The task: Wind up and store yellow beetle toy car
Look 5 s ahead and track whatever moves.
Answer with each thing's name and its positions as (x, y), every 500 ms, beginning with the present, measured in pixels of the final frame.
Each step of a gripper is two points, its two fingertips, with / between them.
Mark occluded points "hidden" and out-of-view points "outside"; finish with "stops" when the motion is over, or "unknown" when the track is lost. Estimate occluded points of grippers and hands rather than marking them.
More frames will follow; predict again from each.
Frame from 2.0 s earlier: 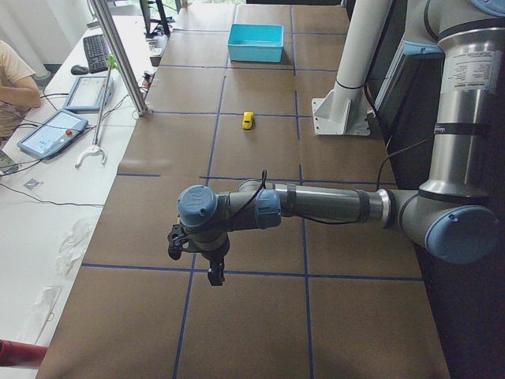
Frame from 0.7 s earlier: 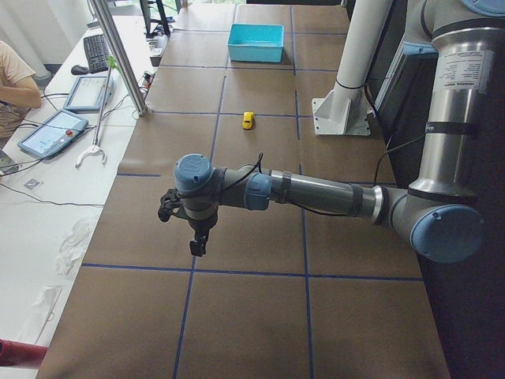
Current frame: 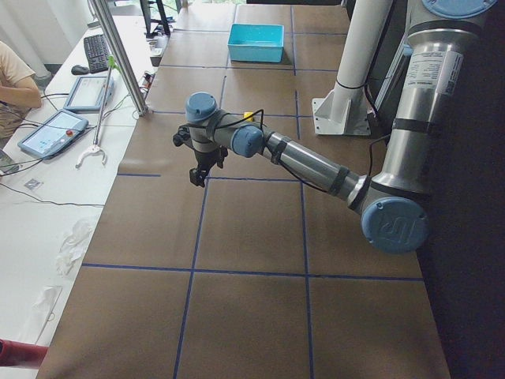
robot's left gripper: (203, 187)/(219, 169) (212, 144)/(231, 133) (236, 110)/(255, 103) (246, 97)/(265, 91) (243, 90)/(261, 88) (241, 99)/(260, 100) (238, 108)/(256, 109) (236, 115)/(254, 116) (238, 117)/(256, 119) (241, 119)/(255, 120) (244, 116)/(252, 116)

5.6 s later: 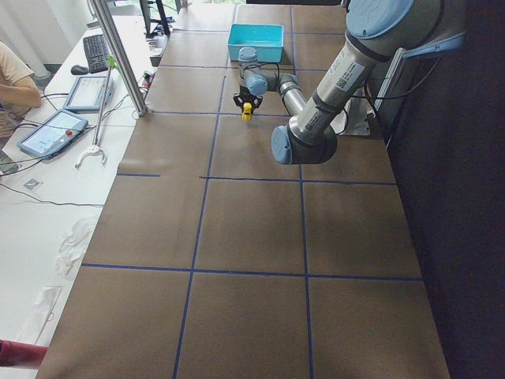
yellow beetle toy car: (247, 111) (246, 113) (245, 114) (245, 115) (244, 117) (243, 119) (242, 121) (242, 123) (242, 125) (242, 127) (242, 130)
robot's left gripper: (243, 112)/(252, 112) (242, 113)/(251, 114) (242, 114)/(250, 115) (242, 115)/(250, 116) (241, 117)/(249, 118) (239, 118)/(248, 119) (239, 121)/(247, 122) (239, 123)/(248, 123) (239, 125)/(247, 125) (239, 127)/(247, 128) (239, 129)/(248, 130)

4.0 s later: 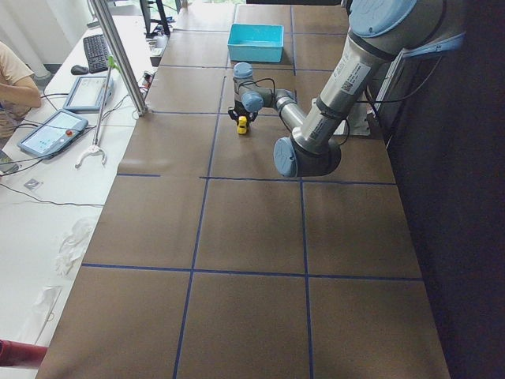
yellow beetle toy car: (242, 125) (242, 128) (242, 130) hidden hidden hidden hidden (253, 66) stops
robot's left gripper: (239, 125)/(247, 126) (239, 128)/(247, 128) (239, 130)/(248, 130) (239, 130)/(248, 131) (236, 130)/(253, 131) (235, 129)/(253, 131) (234, 128)/(251, 129) (221, 131)/(240, 132) (197, 146)/(218, 143) (188, 174)/(209, 165) (185, 212)/(205, 195)
robot's right gripper: outside outside outside outside outside outside outside outside outside (242, 1)/outside (249, 27)/(239, 21)

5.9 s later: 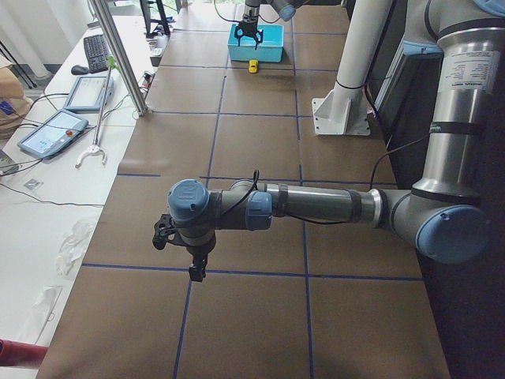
yellow beetle toy car: (253, 66) (253, 66) (253, 66) (253, 66) (253, 66) (253, 66) (253, 66) (253, 66) (251, 64) (249, 62) (247, 57)
robot's right gripper: (253, 51)/(238, 47) (260, 57)/(245, 56) (263, 61)/(248, 61) (261, 60)/(246, 60) (258, 61)/(243, 60) (255, 63)/(240, 63) (255, 65)/(240, 65) (257, 66)/(242, 66) (257, 66)/(243, 66) (253, 68)/(246, 67) (248, 60)/(241, 59)

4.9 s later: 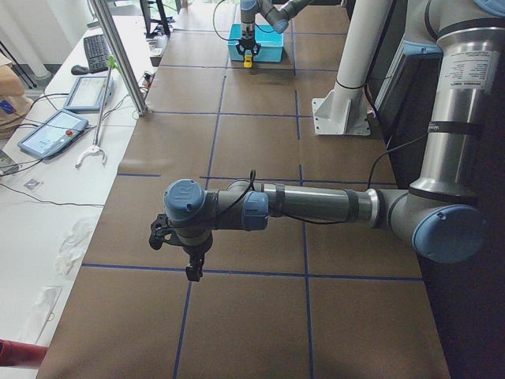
yellow beetle toy car: (248, 61) (245, 42) (245, 29) (250, 28) (254, 27) (255, 32) (257, 38) (258, 44) hidden hidden hidden
robot's right gripper: (250, 62)/(242, 62) (247, 46)/(239, 46) (248, 26)/(240, 26) (258, 22)/(250, 22) (257, 30)/(250, 30) (255, 46)/(248, 46) (257, 49)/(251, 49) (259, 49)/(252, 49) (262, 47)/(248, 47) (261, 44)/(247, 44) (253, 27)/(239, 24)

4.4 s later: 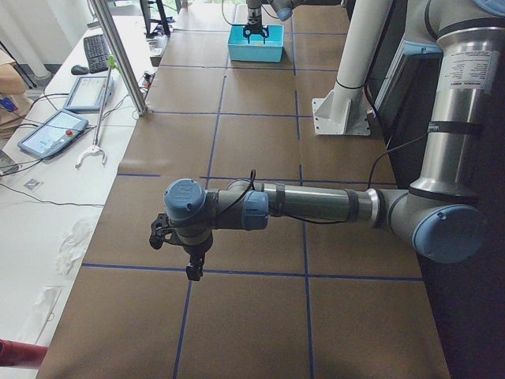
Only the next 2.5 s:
robot's right gripper: (261, 46)/(247, 45) (255, 33)/(241, 30) (249, 9)/(238, 3) outside (256, 1)/outside (256, 3)/outside

